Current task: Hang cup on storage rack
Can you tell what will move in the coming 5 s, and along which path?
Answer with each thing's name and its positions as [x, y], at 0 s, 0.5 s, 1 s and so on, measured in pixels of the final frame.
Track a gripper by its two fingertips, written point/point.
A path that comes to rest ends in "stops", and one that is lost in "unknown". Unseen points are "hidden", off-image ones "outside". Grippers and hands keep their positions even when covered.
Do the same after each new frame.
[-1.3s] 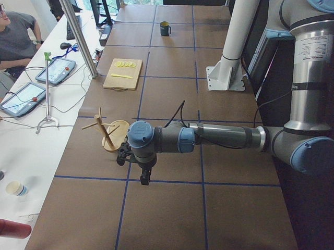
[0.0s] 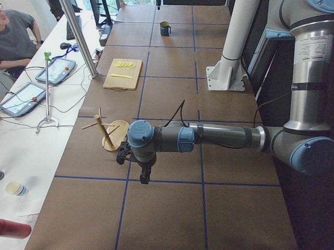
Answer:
dark teal cup: [165, 29] [165, 29] [165, 29] [165, 29] [165, 29] [164, 28] [161, 29] [154, 32] [157, 47] [161, 59] [165, 66]
robot's right gripper: [160, 6]/[158, 2] [163, 13]/[161, 9] [164, 19]/[162, 14] [165, 20]/[162, 16] [166, 24]/[164, 20] [165, 24]/[164, 23] [161, 22]/[161, 21] [153, 26]/[153, 26] [157, 42]/[158, 42] [168, 59]/[168, 58] [170, 65]/[170, 65]

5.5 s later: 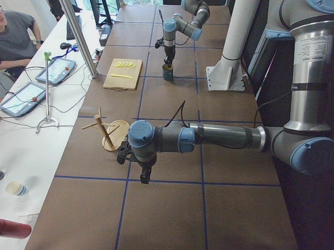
robot's left gripper: [148, 179]/[152, 160] [147, 177]/[151, 158] [145, 174]/[150, 155] [135, 167]/[143, 149] [127, 153]/[138, 138] [126, 123]/[140, 113] [136, 96]/[149, 91] [155, 81]/[167, 78] [166, 80]/[177, 77] [167, 77]/[177, 74] [167, 76]/[175, 73]
robot's right gripper: [169, 66]/[171, 64] [159, 52]/[164, 47] [149, 30]/[152, 25] [150, 10]/[149, 5] outside outside outside outside outside stops

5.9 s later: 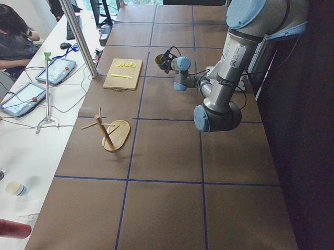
dark teal cup: [162, 62] [145, 58] [125, 57] [106, 64] [95, 78] [92, 88] [93, 95] [96, 101] [99, 108] [101, 110] [101, 111]
robot's left gripper: [167, 66]/[168, 64] [157, 59]/[157, 56] [134, 54]/[132, 51] [112, 60]/[109, 58] [102, 75]/[99, 74] [98, 85]/[95, 84] [102, 92]/[98, 91] [104, 98]/[101, 97] [107, 105]/[104, 105] [108, 108]/[105, 107] [109, 109]/[106, 108]

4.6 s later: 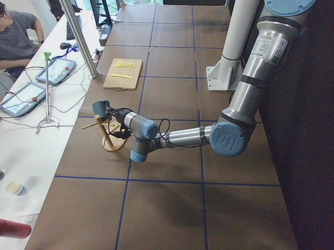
robot's left gripper: [109, 108]/[106, 108] [109, 109]/[106, 109] [109, 111]/[106, 110] [115, 112]/[103, 111] [124, 113]/[111, 111] [136, 110]/[124, 105] [138, 116]/[130, 104] [129, 131]/[131, 114] [111, 154]/[121, 138] [95, 178]/[109, 165] [110, 192]/[123, 179]

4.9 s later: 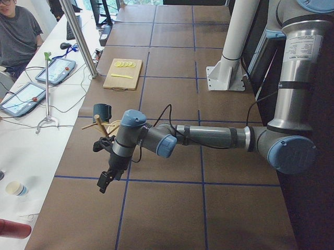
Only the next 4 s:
robot's left gripper: [103, 192]/[118, 180] [141, 190]/[145, 172] [146, 189]/[149, 169] [145, 186]/[148, 167] stops

